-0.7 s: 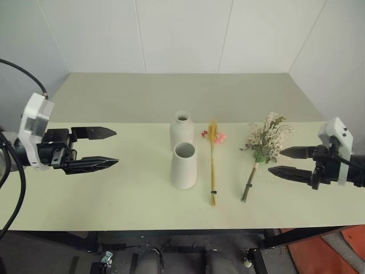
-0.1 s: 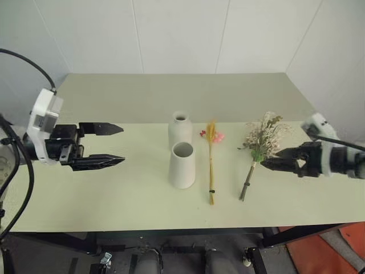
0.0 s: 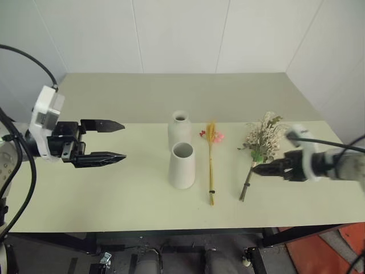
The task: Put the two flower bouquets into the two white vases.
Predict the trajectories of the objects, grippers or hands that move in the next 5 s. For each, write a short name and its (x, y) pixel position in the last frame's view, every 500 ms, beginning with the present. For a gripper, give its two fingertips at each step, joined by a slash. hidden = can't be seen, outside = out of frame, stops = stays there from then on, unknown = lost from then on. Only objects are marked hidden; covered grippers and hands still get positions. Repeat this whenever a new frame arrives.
cream dried flower bouquet: (261, 150) (252, 148) (252, 111) (219, 53) (187, 42) (175, 48) (171, 48) (172, 41) (173, 45) (173, 56) (174, 63)
left gripper: (125, 127)/(127, 156) (125, 128)/(127, 158) (125, 128)/(126, 158) (123, 126)/(129, 150) (121, 125)/(130, 146) (119, 126)/(129, 148) (119, 126)/(129, 149) stops
right gripper: (258, 167)/(252, 170) (253, 163)/(249, 166) (248, 134)/(246, 136) (211, 75)/(208, 76) (181, 61)/(178, 61) (171, 72)/(168, 73) (168, 71)/(165, 72) (168, 62)/(165, 62) (167, 66)/(165, 67) (172, 82)/(164, 84) (184, 94)/(167, 100)

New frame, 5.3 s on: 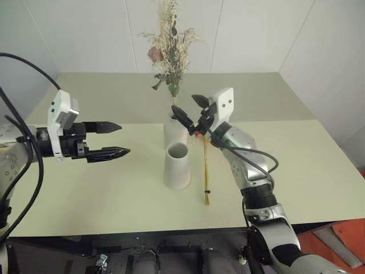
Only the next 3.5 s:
yellow wheat bouquet with pink flowers: (206, 160) (205, 160) (207, 160) (220, 143) (218, 69) (197, 66) (183, 87) (169, 108)
left gripper: (122, 128)/(131, 151) (123, 131)/(130, 155) (123, 131)/(127, 158) stops
right gripper: (192, 95)/(171, 106) (225, 138)/(208, 147) (206, 156)/(201, 159) (213, 139)/(211, 140) (215, 59)/(212, 60) (213, 63)/(210, 69) (228, 105)/(225, 119) (244, 147)/(240, 169)

